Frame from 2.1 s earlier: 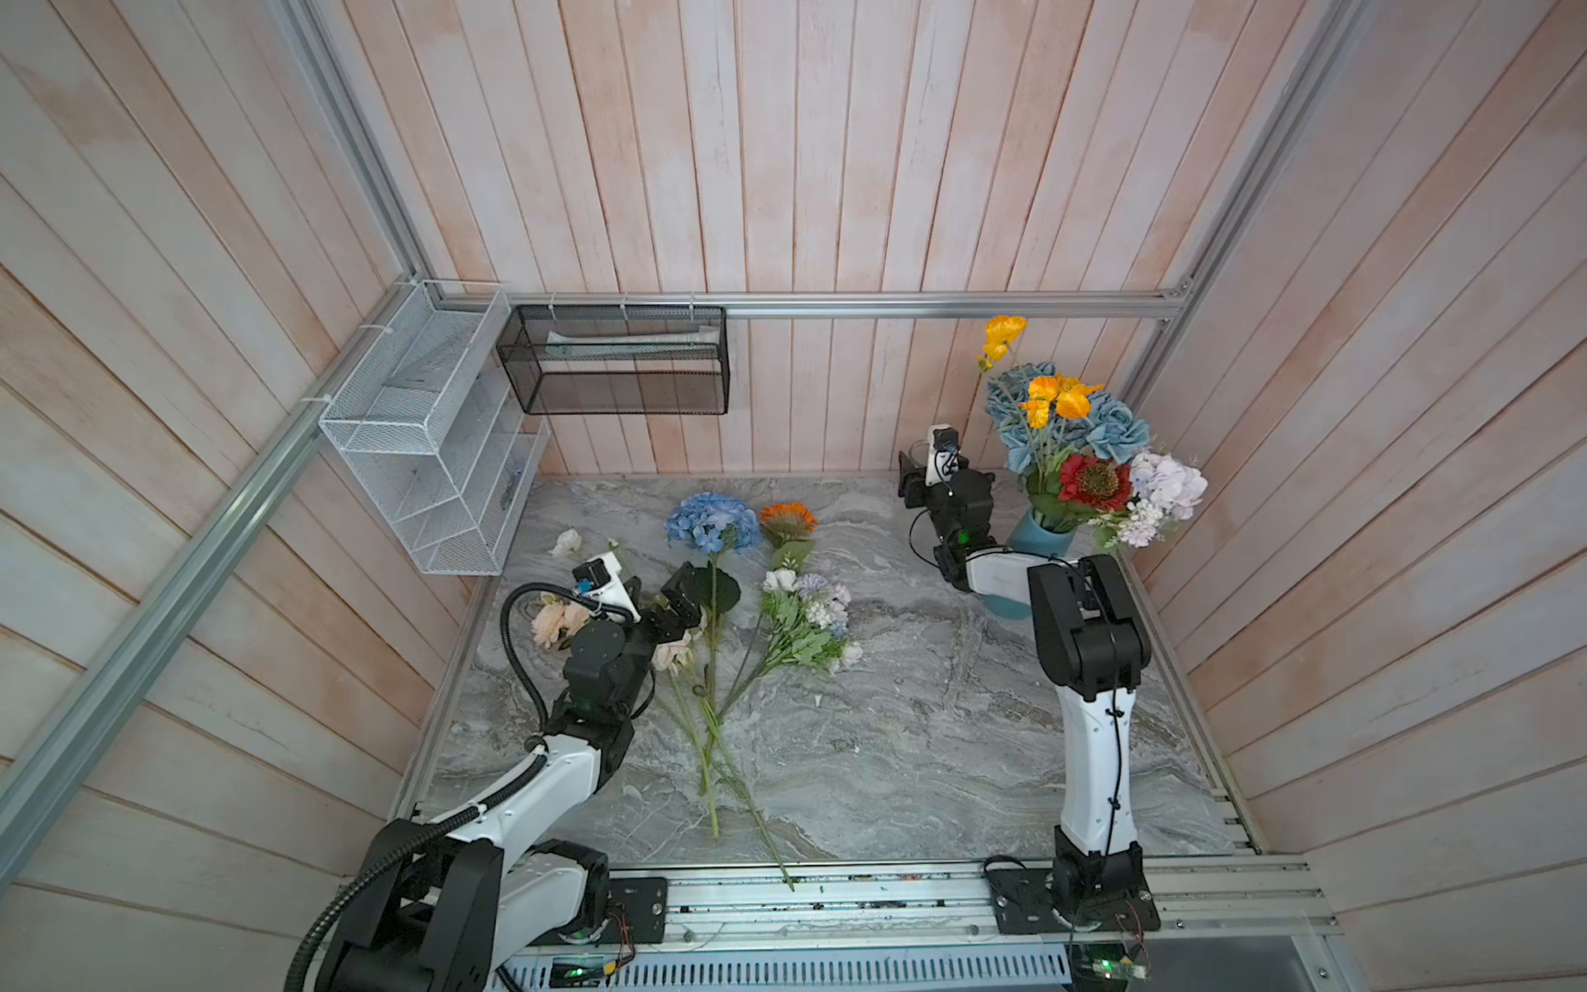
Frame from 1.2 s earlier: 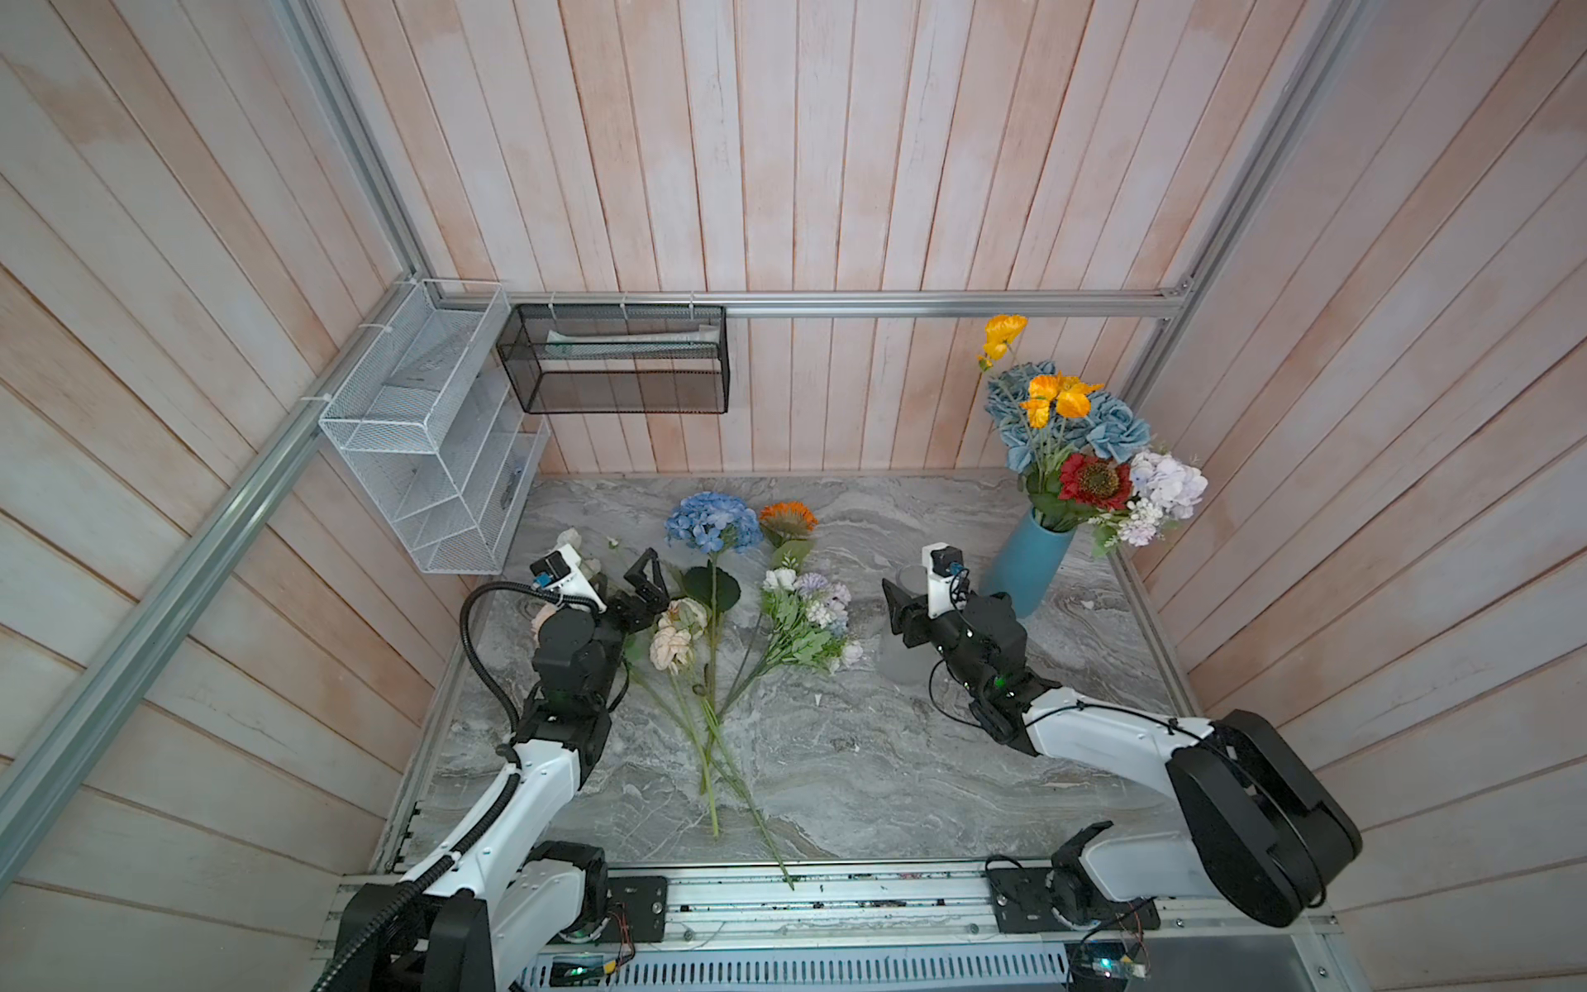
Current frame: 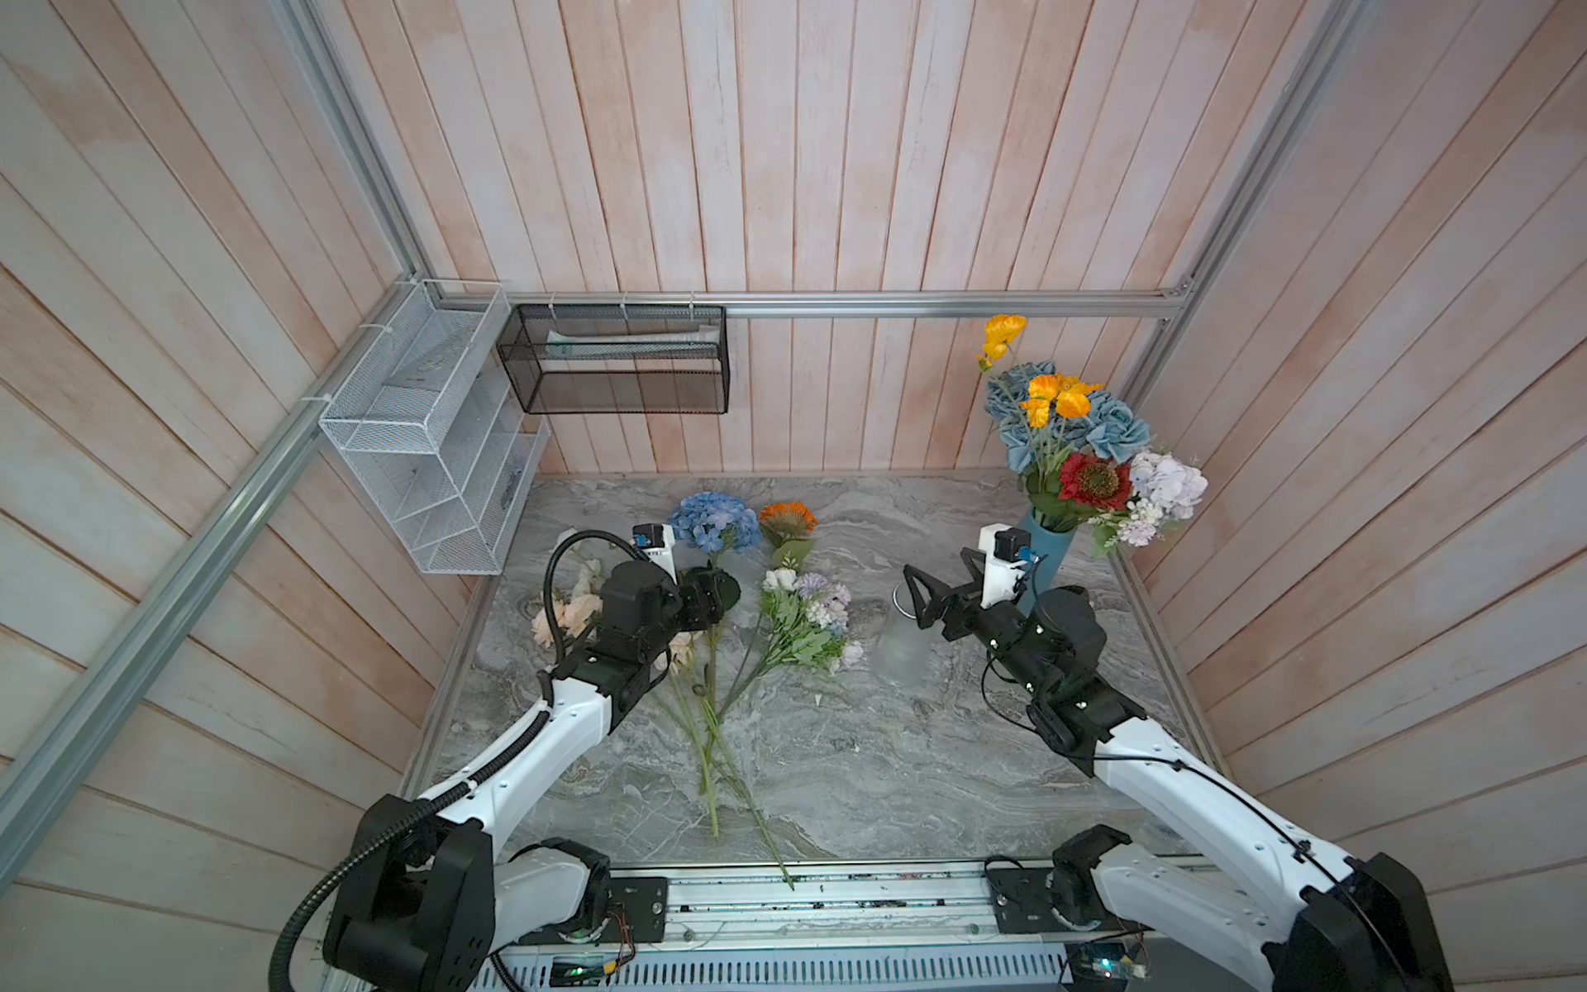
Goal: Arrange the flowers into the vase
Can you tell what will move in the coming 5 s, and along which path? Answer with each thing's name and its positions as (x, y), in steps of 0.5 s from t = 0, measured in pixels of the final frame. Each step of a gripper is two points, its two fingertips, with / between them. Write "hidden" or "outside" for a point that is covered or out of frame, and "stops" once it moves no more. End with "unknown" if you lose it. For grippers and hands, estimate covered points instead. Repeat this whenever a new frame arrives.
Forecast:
peach flower stem with green bud: (704, 702) (704, 702) (704, 702) (704, 702) (704, 699) (692, 673) (682, 598) (689, 510) (722, 492) (761, 455) (806, 404)
robot's left gripper: (680, 580)/(723, 575) (688, 657)/(724, 647) (697, 705)/(723, 693) (697, 711)/(719, 700) (702, 705)/(710, 702) (699, 675)/(702, 674) (687, 599)/(689, 598) (705, 529)/(708, 528) (736, 525)/(739, 525) (722, 522)/(765, 534) (634, 548)/(684, 537)
robot's right gripper: (907, 568)/(960, 553) (891, 556)/(941, 536) (878, 561)/(930, 542) (883, 558)/(936, 540) (886, 558)/(940, 540) (872, 569)/(925, 542) (803, 596)/(840, 549) (756, 629)/(774, 588) (743, 612)/(750, 596) (745, 600)/(746, 598) (800, 535)/(801, 533)

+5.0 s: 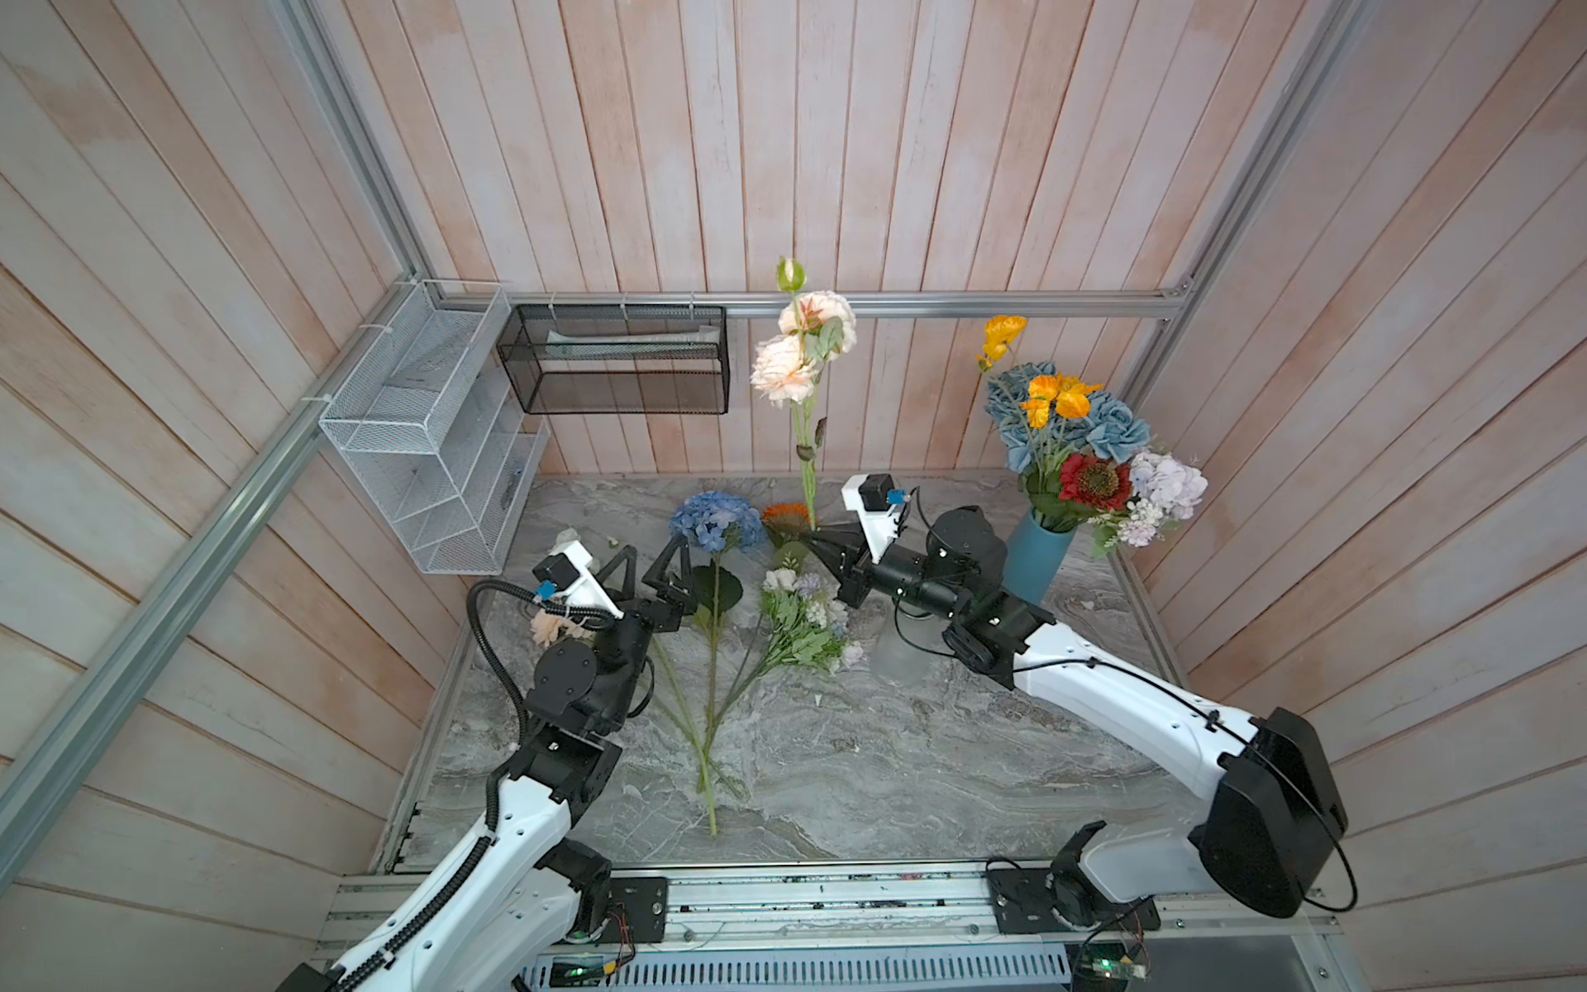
peach flower stem with green bud: (806, 404) (870, 401) (935, 397) (914, 453) (893, 508) (912, 503) stops
orange sunflower: (766, 590) (766, 590) (766, 590) (766, 590) (766, 590) (766, 590) (766, 590) (766, 590) (762, 582) (756, 570) (763, 467)
robot's left gripper: (634, 548)/(684, 537) (658, 581)/(704, 561) (663, 582)/(707, 562) (662, 582)/(706, 555) (670, 588)/(715, 562) (691, 578)/(739, 564) (722, 608)/(751, 606) (740, 634)/(763, 637) (743, 645)/(756, 646) (750, 622)/(752, 623) (757, 559)/(759, 559)
robot's right gripper: (800, 535)/(801, 533) (884, 466)/(887, 465) (906, 516)/(908, 515) (898, 552)/(900, 551) (893, 564)/(908, 558) (911, 557)/(936, 548) (914, 539)/(975, 529) (927, 540)/(988, 536) (934, 538)/(995, 535) (934, 538)/(996, 535) (921, 536)/(976, 526)

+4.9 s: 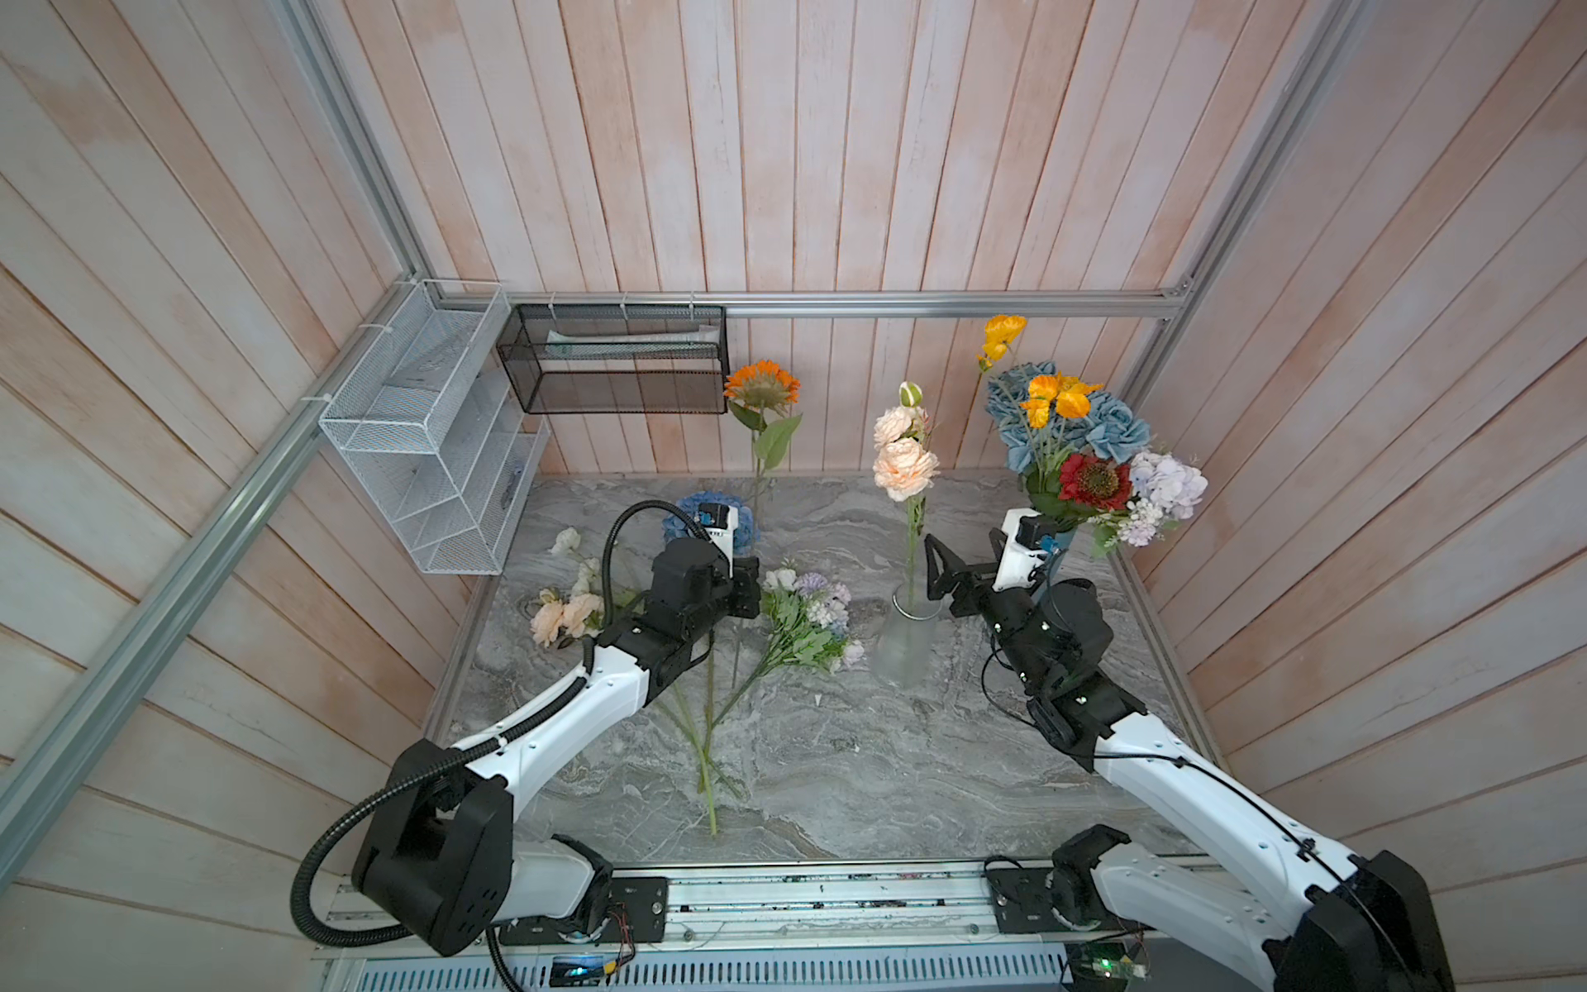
orange sunflower: (756, 479) (789, 422) (838, 427) (831, 446) (846, 439) (932, 409) (977, 394) (942, 473) (937, 491) stops
robot's left gripper: (756, 563)/(757, 563) (785, 551)/(787, 552) (815, 567)/(816, 569) (812, 568)/(814, 570) (734, 548)/(796, 571) (672, 588)/(723, 569) (674, 593)/(724, 573) (673, 594)/(723, 573) (656, 590)/(709, 569) (631, 599)/(684, 574) (638, 649)/(686, 628)
robot's right gripper: (929, 537)/(989, 532) (847, 543)/(879, 513) (805, 533)/(819, 510) (808, 525)/(808, 524) (824, 524)/(825, 523) (902, 504)/(904, 503) (941, 485)/(943, 484) (926, 544)/(927, 544) (920, 557)/(929, 554) (928, 559)/(966, 548) (929, 542)/(964, 522)

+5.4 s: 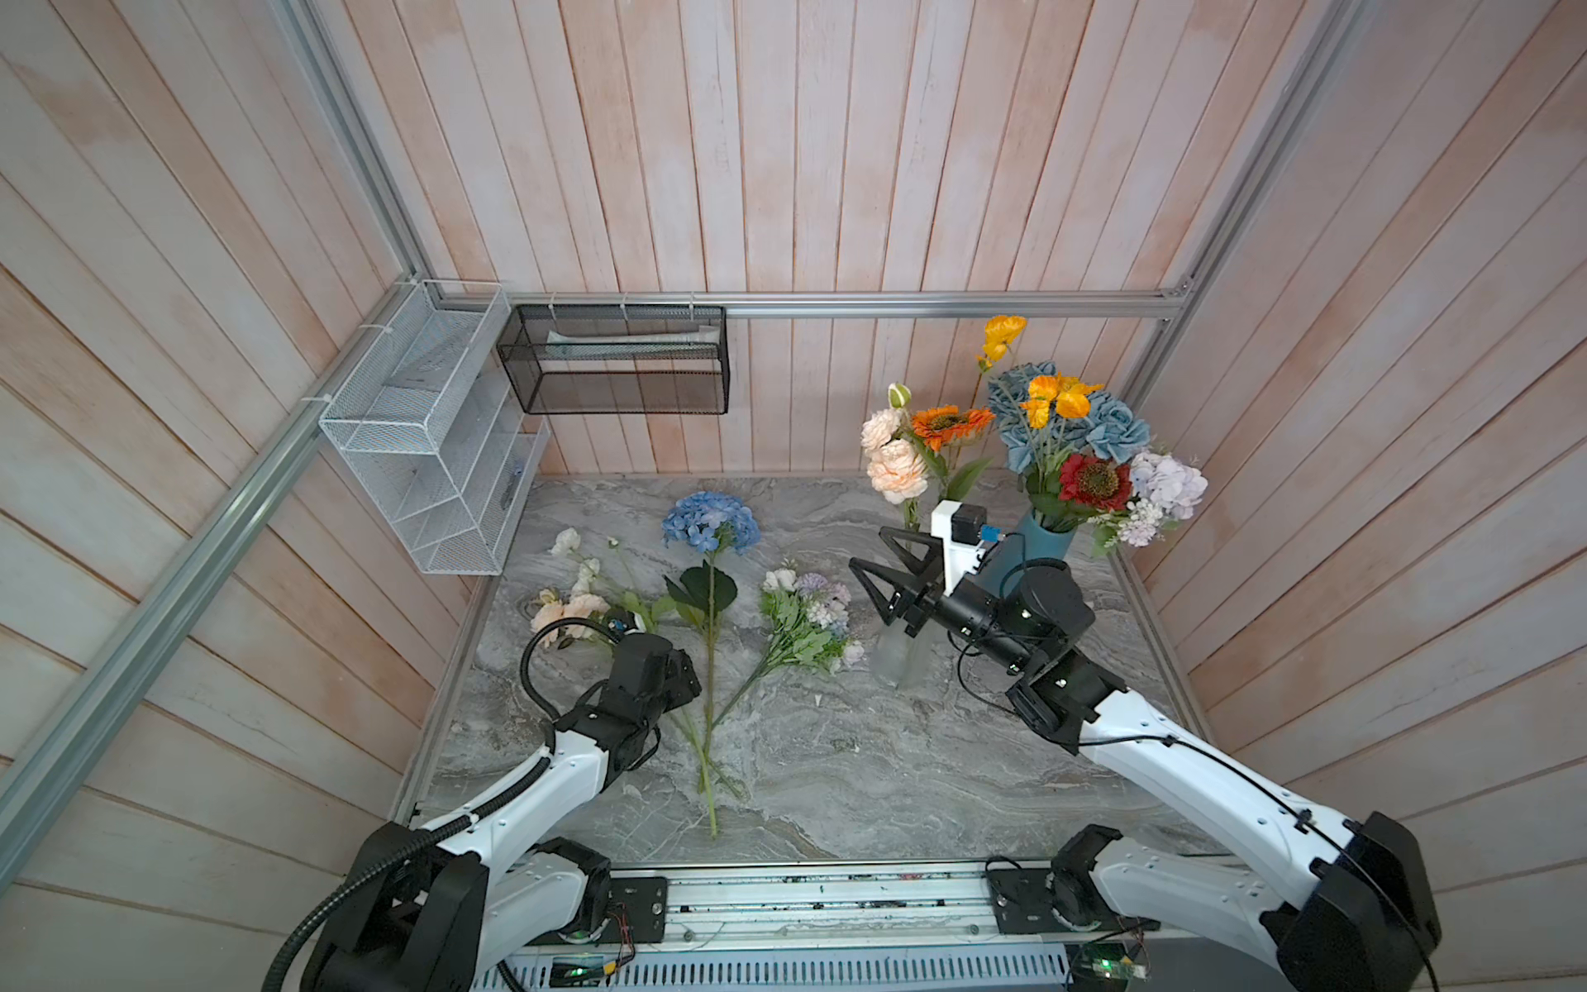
long white flower stem: (645, 645) (648, 640) (650, 637) (650, 637) (646, 617) (638, 566) (630, 516) (669, 482) (709, 448) (723, 439) (766, 405)
robot's left gripper: (648, 678)/(689, 661) (658, 687)/(691, 673) (663, 663)/(697, 650) (666, 668)/(690, 660) (678, 663)/(680, 663) (669, 623)/(671, 622) (666, 564)/(668, 564) (705, 541)/(707, 542) (743, 542)/(744, 543) (755, 548)/(757, 549) (694, 532)/(740, 546)
robot's right gripper: (853, 560)/(880, 532) (827, 570)/(853, 544) (825, 570)/(852, 545) (830, 565)/(858, 540) (837, 564)/(865, 538) (835, 565)/(864, 539) (804, 576)/(829, 546) (751, 615)/(764, 581) (734, 620)/(742, 589) (737, 601)/(737, 600) (760, 578)/(761, 576)

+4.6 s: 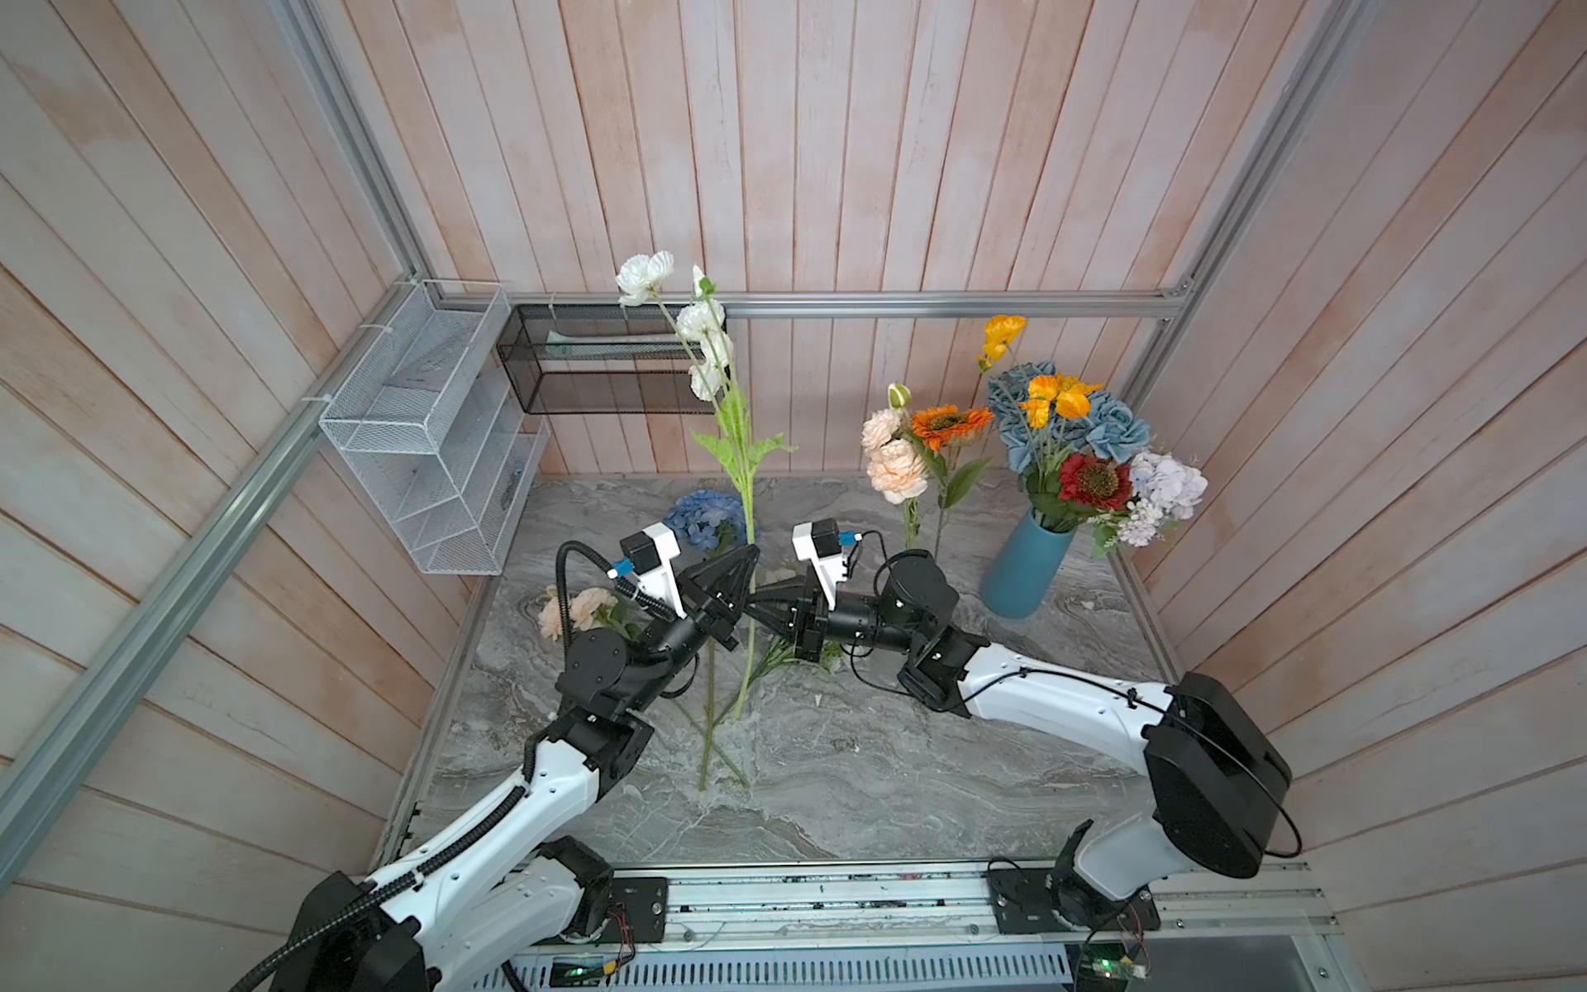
long white flower stem: (724, 439) (776, 397) (875, 298) (913, 304) (937, 373) (905, 441) (925, 436) (905, 441) stops
robot's left gripper: (754, 547)/(758, 549) (667, 538)/(711, 542) (667, 590)/(705, 569) (685, 596)/(720, 574) (688, 597)/(722, 574) (687, 596)/(721, 574) (682, 594)/(717, 571) (659, 603)/(699, 575) (632, 635)/(676, 600) (639, 648)/(680, 612) (646, 638)/(685, 603)
robot's right gripper: (737, 601)/(738, 599) (773, 567)/(774, 565) (856, 513)/(858, 511) (908, 501)/(910, 499) (925, 529)/(927, 528) (896, 561)/(900, 560) (887, 568)/(917, 555) (901, 564)/(940, 546) (850, 573)/(879, 545) (871, 560)/(895, 546) (919, 547)/(936, 537)

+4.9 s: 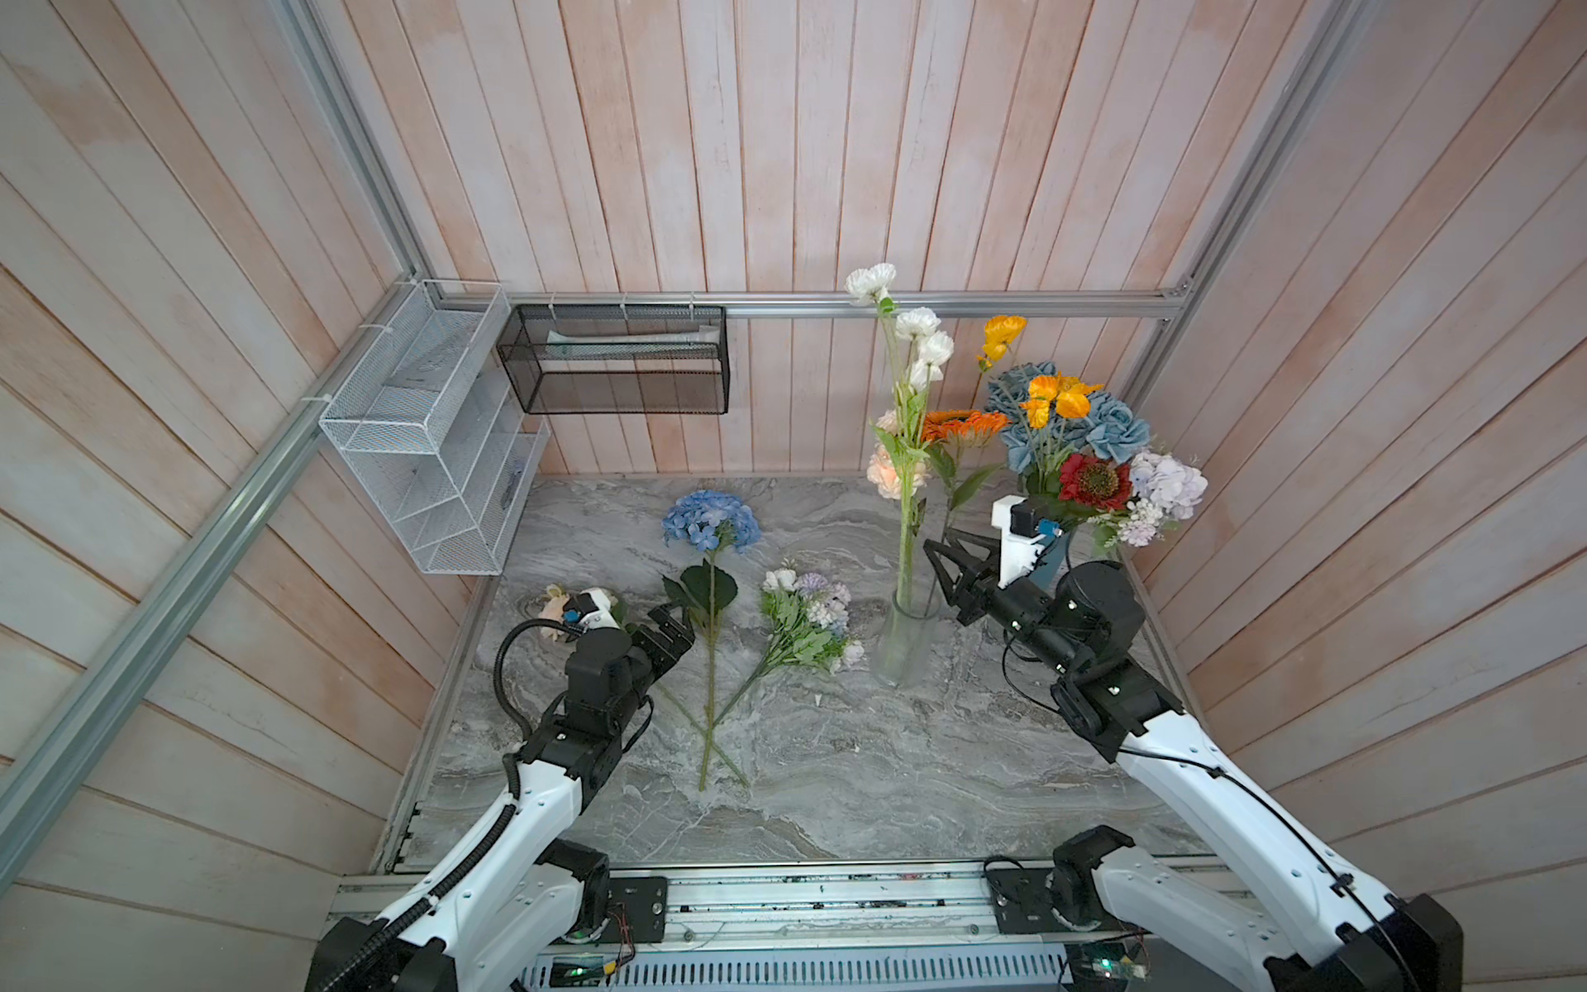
peach flower stem with cream bud: (627, 660) (627, 660) (627, 660) (627, 660) (627, 660) (627, 660) (627, 660) (627, 657) (627, 652) (625, 596) (641, 526)
blue hydrangea stem: (709, 603) (709, 603) (709, 603) (709, 603) (709, 603) (709, 603) (709, 603) (709, 603) (709, 603) (710, 585) (715, 570)
robot's left gripper: (646, 638)/(685, 603) (646, 639)/(684, 604) (646, 638)/(683, 603) (648, 639)/(686, 604) (649, 638)/(686, 604) (630, 657)/(674, 620) (637, 695)/(666, 672) (637, 691)/(662, 672) (650, 674)/(653, 672) (643, 631)/(645, 629) (663, 563)/(666, 562)
robot's right gripper: (926, 543)/(945, 533) (898, 551)/(911, 542) (901, 537)/(903, 536) (914, 542)/(916, 541) (904, 573)/(909, 570) (910, 575)/(935, 557) (841, 591)/(863, 565) (803, 606)/(826, 581) (806, 598)/(831, 573) (792, 600)/(817, 570) (729, 635)/(745, 600)

